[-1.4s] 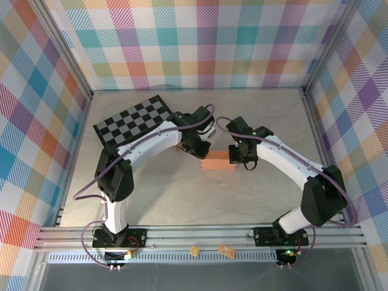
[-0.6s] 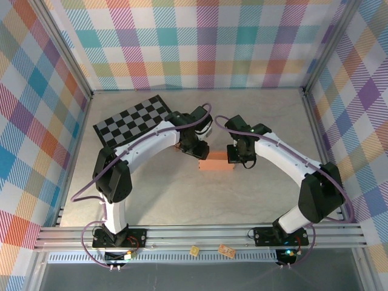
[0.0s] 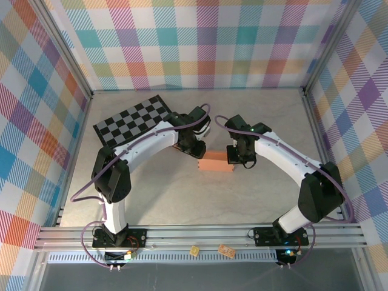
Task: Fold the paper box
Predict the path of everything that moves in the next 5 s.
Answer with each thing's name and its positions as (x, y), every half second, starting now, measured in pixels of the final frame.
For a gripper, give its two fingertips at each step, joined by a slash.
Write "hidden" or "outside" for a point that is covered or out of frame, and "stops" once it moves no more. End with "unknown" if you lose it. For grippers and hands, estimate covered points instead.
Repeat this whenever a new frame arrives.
robot's left gripper: (193, 152)/(199, 155) (194, 152)/(198, 154) (198, 150)/(198, 150) (199, 155)/(199, 155) (200, 154)/(200, 154) (198, 154)/(203, 154) (197, 156)/(202, 156) (197, 150)/(202, 151) (194, 141)/(201, 141) (190, 143)/(197, 140) (182, 147)/(188, 135)
robot's right gripper: (235, 161)/(235, 161) (234, 162)/(234, 162) (235, 161)/(235, 161) (236, 160)/(237, 160) (237, 160)/(237, 160) (235, 157)/(235, 157) (233, 159)/(233, 159) (233, 159)/(234, 159) (236, 146)/(244, 147) (233, 137)/(245, 142) (235, 136)/(242, 158)

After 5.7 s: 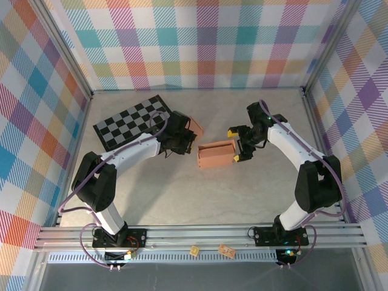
robot's left gripper: (192, 146)/(194, 140) (194, 150)/(197, 144) (196, 150)/(199, 144) (198, 151)/(201, 146) (199, 152)/(202, 147) (199, 154)/(202, 149) (199, 155)/(202, 151) (198, 156)/(202, 148) (201, 157)/(205, 150) (201, 157)/(205, 151) (200, 159)/(203, 155)
robot's right gripper: (230, 139)/(235, 157) (229, 141)/(235, 158) (230, 145)/(235, 160) (230, 145)/(234, 159) (230, 147)/(235, 160) stops

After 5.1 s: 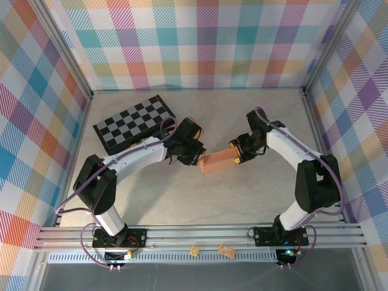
robot's left gripper: (200, 160)/(203, 155) (199, 150)/(207, 143) (206, 148)/(218, 157) (207, 151)/(213, 161) (207, 151)/(211, 158) (208, 152)/(211, 158) (208, 152)/(211, 158) (207, 153)/(211, 158) (208, 155)/(211, 159) (212, 155)/(214, 158) (210, 154)/(215, 159)
robot's right gripper: (231, 150)/(235, 160) (231, 148)/(235, 158) (231, 147)/(235, 157) (231, 147)/(235, 156) (230, 143)/(237, 157) (236, 131)/(242, 139) (235, 141)/(239, 147) (238, 149)/(240, 151) (239, 152)/(241, 153) (236, 144)/(244, 151) (233, 154)/(237, 162)

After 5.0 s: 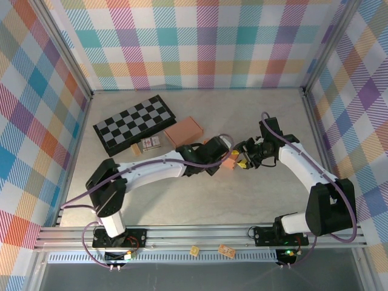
robot's left gripper: (210, 155)/(215, 159) (198, 130)/(202, 129) (201, 145)/(205, 144) (202, 148)/(205, 147) (201, 153)/(206, 152) (201, 151)/(205, 149) (181, 133)/(186, 131) (172, 134)/(177, 132) (161, 138)/(171, 133) (123, 136)/(146, 131) (123, 141)/(144, 140)
robot's right gripper: (233, 154)/(237, 162) (233, 154)/(237, 161) (235, 154)/(238, 161) (237, 157)/(242, 163) (227, 147)/(228, 165) (229, 152)/(228, 167) (226, 138)/(225, 158) (226, 146)/(227, 157) (230, 149)/(237, 169) (260, 145)/(282, 150) (255, 146)/(275, 146)

